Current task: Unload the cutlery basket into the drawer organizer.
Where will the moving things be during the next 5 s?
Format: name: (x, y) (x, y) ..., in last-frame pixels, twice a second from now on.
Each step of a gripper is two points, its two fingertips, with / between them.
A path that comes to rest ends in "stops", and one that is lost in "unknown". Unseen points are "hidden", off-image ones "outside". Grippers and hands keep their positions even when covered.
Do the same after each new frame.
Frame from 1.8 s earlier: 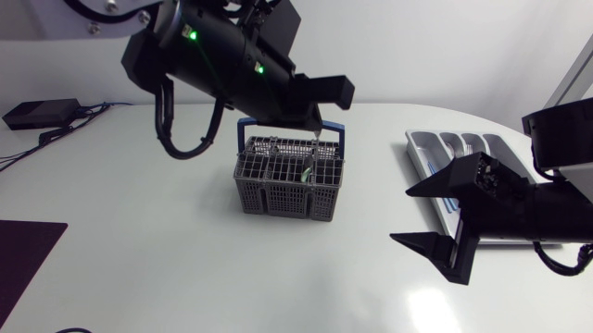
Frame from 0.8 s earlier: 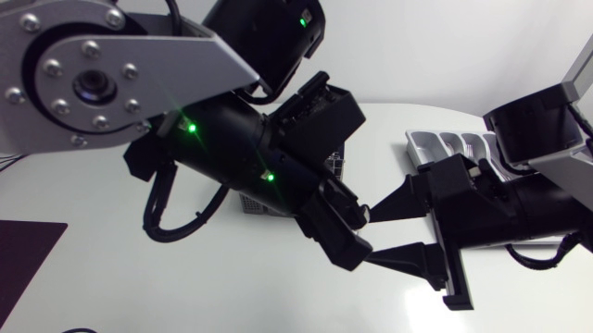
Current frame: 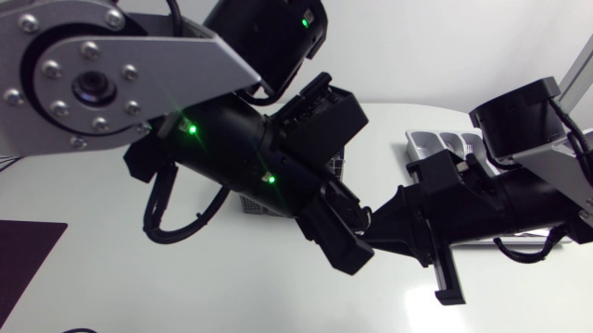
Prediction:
metal spoon: (359, 225) (381, 215) (402, 205) (433, 201) (478, 208) (524, 215) (523, 224) stops
robot's left gripper: (362, 236)/(362, 236) (358, 228)/(366, 237) (308, 158)/(352, 177) (285, 161)/(329, 178) (273, 157)/(317, 173) (266, 162)/(308, 178) (264, 167)/(306, 183) (255, 170)/(295, 185) (250, 170)/(289, 183) (245, 170)/(283, 183) (245, 168)/(282, 180)
robot's right gripper: (350, 244)/(350, 237) (348, 244)/(348, 243) (372, 224)/(372, 224) (429, 205)/(429, 205) (481, 201)/(481, 201) (514, 213)/(514, 213) (519, 234)/(526, 217) (514, 234)/(532, 199) (445, 204)/(469, 170) (387, 177)/(416, 151) (343, 175)/(369, 160)

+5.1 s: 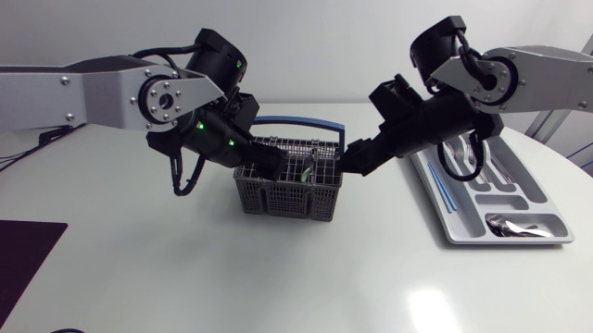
metal spoon: (308, 178) (308, 178) (308, 178) (308, 178) (308, 178) (308, 176) (311, 164) (315, 149) (338, 132) (399, 147) (479, 181)
robot's left gripper: (244, 167)/(282, 179) (244, 167)/(281, 180) (246, 167)/(282, 180) (245, 170)/(282, 184) (245, 172)/(281, 186) (245, 173)/(281, 187) (245, 174)/(281, 188) (248, 174)/(283, 189) (255, 173)/(289, 197) (262, 179)/(293, 210) (268, 184)/(299, 215)
robot's right gripper: (336, 172)/(362, 159) (319, 157)/(335, 152) (307, 164)/(319, 161) (302, 168)/(311, 166) (304, 165)/(307, 164) (304, 164)/(304, 164) (304, 150)/(304, 150) (314, 137)/(314, 137) (339, 118)/(339, 118) (407, 131)/(407, 131) (482, 172)/(482, 172)

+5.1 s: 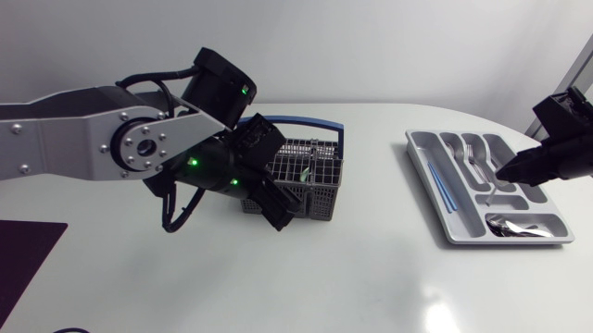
metal spoon: (496, 188) (507, 202) (517, 217) (524, 225) (525, 225) (525, 225) (525, 225) (525, 225) hidden hidden hidden
robot's left gripper: (272, 186)/(302, 218) (276, 198)/(305, 229) (275, 202)/(304, 233) (274, 203)/(303, 235) (272, 202)/(301, 234) (261, 197)/(293, 225) (263, 175)/(296, 200) (276, 165)/(309, 192) (279, 160)/(309, 186) (287, 167)/(304, 182) (296, 174)/(303, 180)
robot's right gripper: (496, 179)/(496, 179) (543, 198)/(543, 198) (533, 216)/(533, 216) (524, 221)/(540, 216) (490, 209)/(527, 192) (434, 198)/(471, 173) (401, 210)/(435, 179) (395, 224)/(427, 193) (386, 232)/(416, 202) stops

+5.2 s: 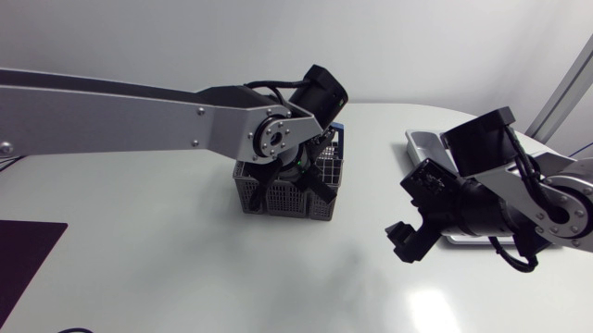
light green spoon: hidden hidden hidden (305, 165) (304, 156) (310, 164) (329, 184) (342, 196) (346, 198) (348, 197) (352, 195)
robot's left gripper: (298, 175)/(302, 178) (300, 176)/(301, 177) (301, 170)/(301, 171) (300, 154)/(301, 155) (295, 139)/(296, 139) (294, 126)/(295, 126) (316, 164)/(316, 165) (325, 177)/(326, 178) stops
robot's right gripper: (386, 235)/(414, 206) (386, 239)/(414, 209) (387, 239)/(415, 209) (387, 238)/(415, 209) (388, 235)/(416, 205) (385, 230)/(413, 197) (374, 231)/(399, 194) (347, 222)/(367, 188) (333, 201)/(346, 182) (333, 196)/(335, 193) (333, 195)/(334, 195)

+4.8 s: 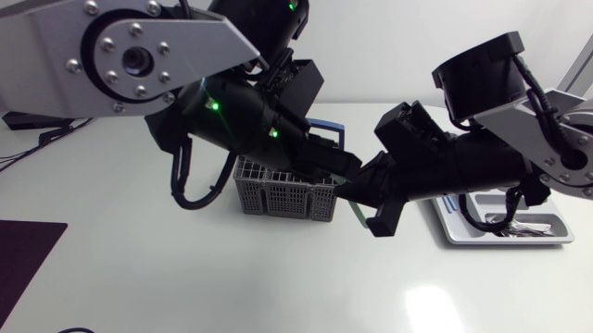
light green spoon: (350, 196) (356, 192) (422, 188) (460, 199) (498, 211) (529, 223) (527, 232) stops
robot's left gripper: (328, 181)/(328, 181) (312, 172)/(312, 172) (285, 125)/(285, 125) (256, 138)/(256, 138) (243, 149)/(244, 149) (235, 153)/(235, 153) (227, 158)/(228, 158) (221, 169)/(221, 169) (216, 181)/(216, 182) (215, 183)/(216, 183) (213, 187)/(213, 187)
robot's right gripper: (333, 195)/(334, 194) (343, 194)/(343, 194) (406, 190)/(406, 190) (463, 213)/(463, 213) (502, 215)/(502, 215) (516, 225)/(516, 225) (521, 239)/(522, 228) (483, 229)/(487, 205) (398, 203)/(399, 197) (351, 171)/(351, 170) (334, 174)/(334, 174)

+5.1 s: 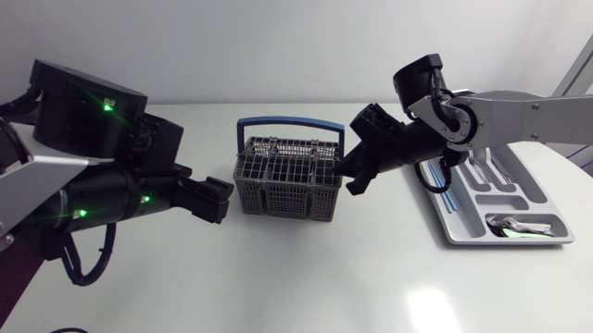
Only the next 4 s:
robot's left gripper: (212, 186)/(212, 187) (213, 183)/(213, 183) (204, 182)/(204, 182) (191, 186)/(192, 186) (169, 191)/(169, 192) (124, 190)/(171, 208) (98, 191)/(149, 205) (85, 201)/(137, 209) (79, 208)/(130, 211)
robot's right gripper: (333, 173)/(333, 173) (329, 174)/(329, 174) (356, 152)/(358, 149) (387, 176)/(405, 158) (408, 194)/(443, 165) (455, 188)/(504, 166) (475, 189)/(530, 172) (482, 196)/(542, 184) (472, 203)/(528, 200)

